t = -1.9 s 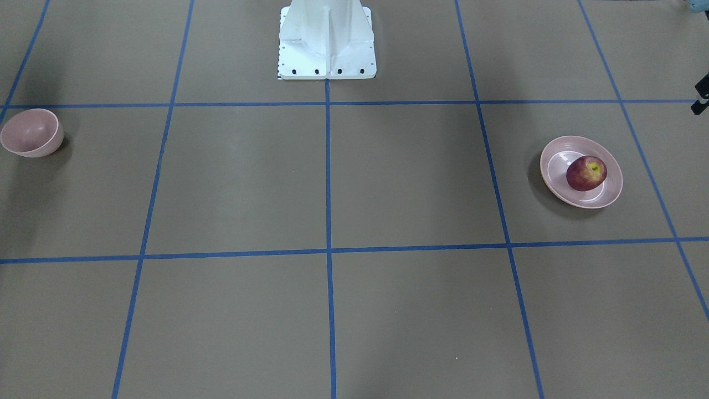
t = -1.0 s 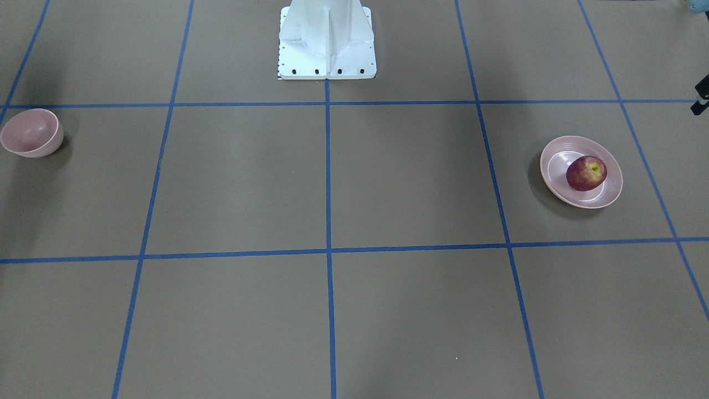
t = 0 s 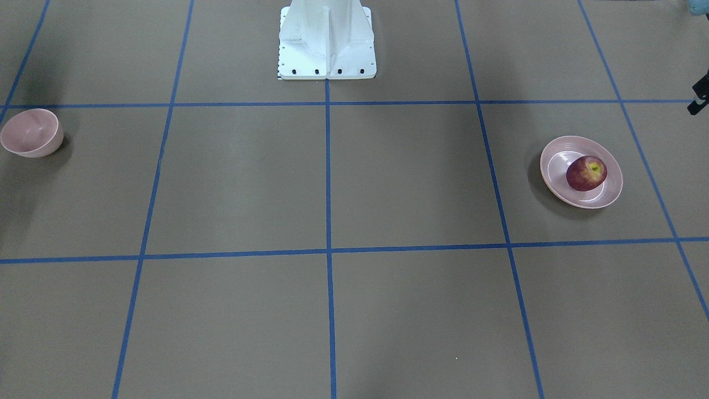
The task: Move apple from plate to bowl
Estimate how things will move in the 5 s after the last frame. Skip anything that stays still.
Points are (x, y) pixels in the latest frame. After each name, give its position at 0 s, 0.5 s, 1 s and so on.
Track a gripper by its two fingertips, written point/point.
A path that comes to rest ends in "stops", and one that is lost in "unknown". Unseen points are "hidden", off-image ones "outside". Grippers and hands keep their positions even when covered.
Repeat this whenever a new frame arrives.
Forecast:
pink bowl: (31, 133) (31, 133) (31, 133) (31, 133) (32, 134) (35, 139) (75, 155) (213, 199) (302, 218) (330, 224) (329, 229)
robot's left gripper: outside/(692, 113) outside/(690, 111) outside/(690, 111) outside/(690, 111) outside/(690, 111) outside/(689, 111) outside/(688, 111) outside/(689, 118) outside/(690, 128) outside/(691, 134) outside/(691, 134)
robot's right gripper: outside (11, 133)/outside (21, 138)/outside (29, 140)/outside (23, 145)/(7, 149) (16, 142)/(15, 143) (42, 171)/(40, 171) (190, 208)/(188, 208) (290, 222)/(288, 222) (307, 229)/(305, 228) (307, 230)/(304, 230)

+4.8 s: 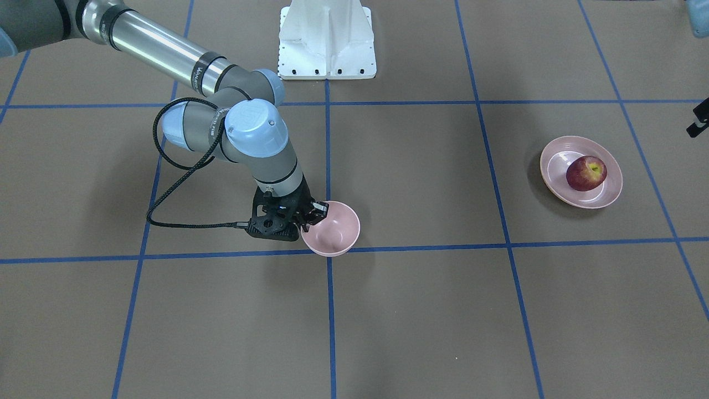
red apple: (586, 173) (586, 173) (586, 173) (586, 173) (586, 173) (583, 172) (576, 168) (531, 177) (440, 200) (350, 223) (326, 229)
robot's left gripper: outside/(691, 134) outside/(691, 135) (689, 145)/(649, 147) (630, 154)/(592, 154) (613, 164)/(575, 164) (604, 177)/(568, 175) (601, 178)/(567, 177) (562, 161)/(532, 160) (442, 166)/(409, 171) (351, 219)/(317, 227) (343, 224)/(311, 231)
robot's right gripper: (307, 230)/(306, 230) (317, 229)/(296, 227) (260, 219)/(219, 215) (137, 189)/(96, 190) (124, 187)/(83, 187) (123, 187)/(82, 187) (124, 187)/(83, 187) (124, 187)/(83, 187) (120, 187)/(79, 187) (111, 189)/(70, 188) (112, 189)/(70, 188)

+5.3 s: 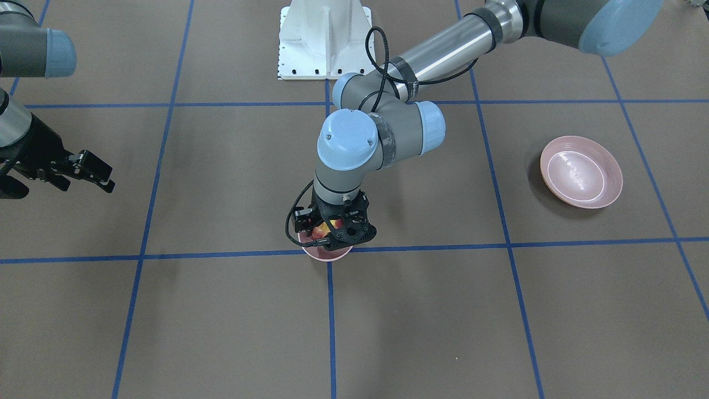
robot's left gripper: (342, 223)/(310, 230) (345, 228)/(313, 235) (347, 228)/(311, 236) (347, 225)/(308, 232) (417, 196)/(378, 199) (556, 169)/(514, 162) (692, 182)/(641, 170) outside/(689, 165) outside/(689, 153) outside outside
robot's right gripper: (111, 190)/(70, 188) (111, 190)/(70, 189) (112, 190)/(70, 189) (112, 190)/(71, 189) (65, 189)/(22, 189) outside outside outside outside outside outside

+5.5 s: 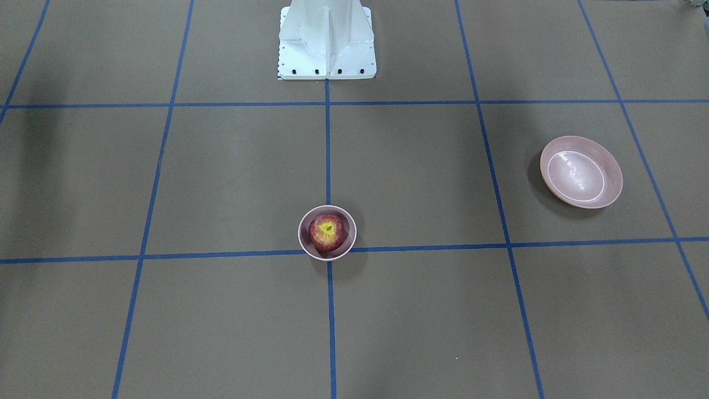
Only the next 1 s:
robot's left gripper: outside outside/(707, 138) outside/(707, 127)

